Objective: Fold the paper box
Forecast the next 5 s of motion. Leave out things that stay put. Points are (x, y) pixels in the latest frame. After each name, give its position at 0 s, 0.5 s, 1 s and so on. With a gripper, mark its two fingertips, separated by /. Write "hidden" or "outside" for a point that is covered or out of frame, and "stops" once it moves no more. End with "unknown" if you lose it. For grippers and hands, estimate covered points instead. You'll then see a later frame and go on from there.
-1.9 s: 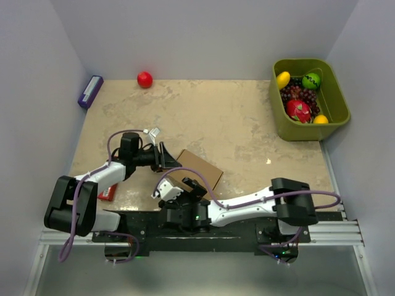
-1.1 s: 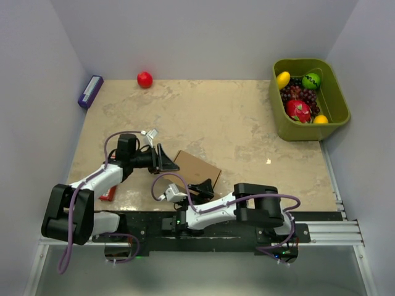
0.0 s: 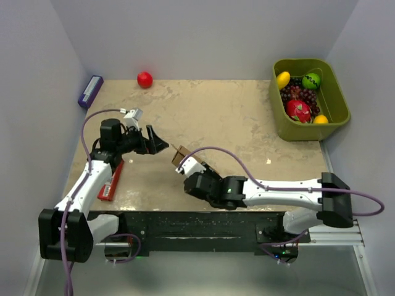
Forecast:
brown paper box: (195, 165) (192, 172) (190, 176) stops
robot's left gripper: (154, 143)/(168, 144) (154, 137)/(167, 149) (168, 147)/(174, 162) (172, 154)/(174, 157) (174, 155)/(176, 160) (174, 155)/(178, 161) (171, 154)/(179, 165) (175, 159)/(176, 162) stops
robot's right gripper: (200, 183)/(208, 174) (201, 187)/(208, 177) (199, 193)/(205, 183) (200, 193)/(206, 183) (203, 193)/(208, 183) (203, 193)/(208, 183) (202, 193)/(207, 183) (202, 193)/(207, 183) (202, 191)/(208, 181) stops

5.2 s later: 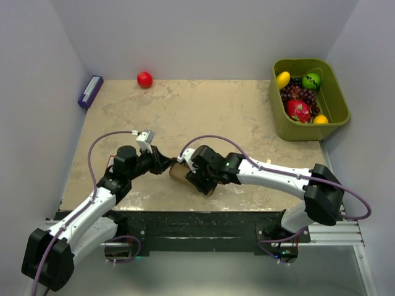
robot's left gripper: (173, 161)/(174, 161) (172, 163)/(174, 163) (166, 159)/(176, 161) (169, 152)/(180, 159) (170, 155)/(179, 161) (174, 156)/(177, 158) (177, 156)/(177, 156) (178, 156)/(178, 156) (176, 157)/(176, 157) stops
robot's right gripper: (200, 188)/(207, 179) (201, 186)/(207, 177) (201, 184)/(208, 176) (201, 184)/(208, 176) (201, 184)/(208, 176) (201, 184)/(208, 176) (201, 184)/(208, 176) (201, 184)/(208, 176) (202, 184)/(208, 175) (202, 183)/(208, 175) (201, 182)/(210, 171)

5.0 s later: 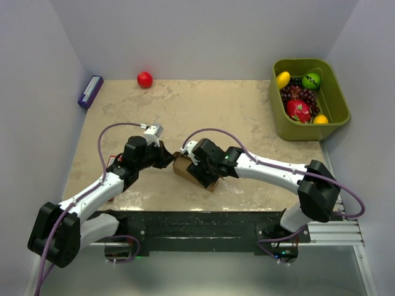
brown paper box: (196, 172) (196, 169) (197, 170) (198, 170) (199, 169) (201, 168) (202, 168) (203, 168) (204, 168) stops
robot's left gripper: (174, 157)/(174, 157) (174, 156)/(174, 156) (177, 156)/(177, 156) (177, 157)/(177, 157) (178, 157)/(178, 157) (179, 158)/(179, 158) (180, 158)/(180, 158) (181, 160)/(181, 160) (182, 160)/(182, 160) (185, 162)/(185, 162) (185, 161)/(185, 161)
robot's right gripper: (201, 182)/(210, 171) (206, 178)/(222, 165) (217, 175)/(231, 167) (222, 173)/(226, 171) (226, 171)/(226, 171) (224, 168)/(224, 168) (225, 166)/(225, 166) (226, 165)/(226, 165) (227, 165)/(227, 165) (230, 169)/(230, 169) (227, 170)/(227, 170)

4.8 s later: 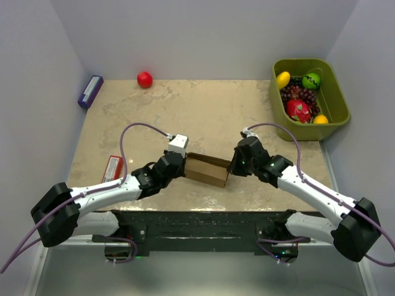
brown paper box: (207, 170) (207, 170) (209, 171) (210, 173) (211, 174) stops
robot's right gripper: (227, 170)/(228, 170) (227, 171)/(227, 171) (229, 174)/(230, 174) (232, 177)/(232, 177) (233, 179)/(233, 179) (234, 182)/(234, 182) (236, 187)/(244, 188) (234, 177)/(243, 179) (235, 174)/(237, 175) (235, 176)/(235, 176) (230, 182)/(231, 182)

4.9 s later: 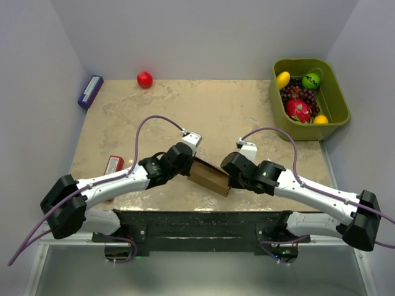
robot's right gripper: (231, 180)/(231, 180) (230, 187)/(230, 187) (220, 184)/(239, 185) (219, 169)/(242, 170) (223, 171)/(243, 171) (222, 178)/(237, 177) (228, 180)/(231, 180) (230, 181)/(231, 181) (226, 177)/(239, 179) (230, 176)/(233, 177) (231, 178)/(231, 178)

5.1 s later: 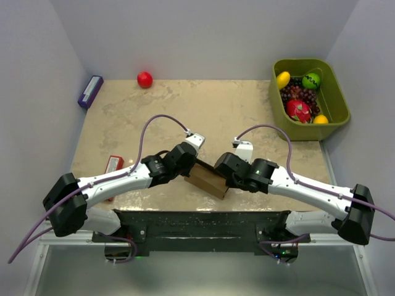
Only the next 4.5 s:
robot's left gripper: (189, 164)/(189, 164) (189, 164)/(189, 164) (188, 164)/(194, 167) (182, 163)/(195, 172) (178, 152)/(192, 158) (183, 155)/(193, 160) (184, 162)/(193, 166) (186, 167)/(192, 169) stops
robot's right gripper: (230, 179)/(231, 179) (225, 189)/(225, 189) (227, 190)/(227, 190) (227, 190)/(227, 190) (227, 190)/(227, 190) (227, 190)/(227, 190) (227, 190)/(227, 190) (221, 190)/(232, 191) (219, 180)/(238, 185) (220, 178)/(234, 184)

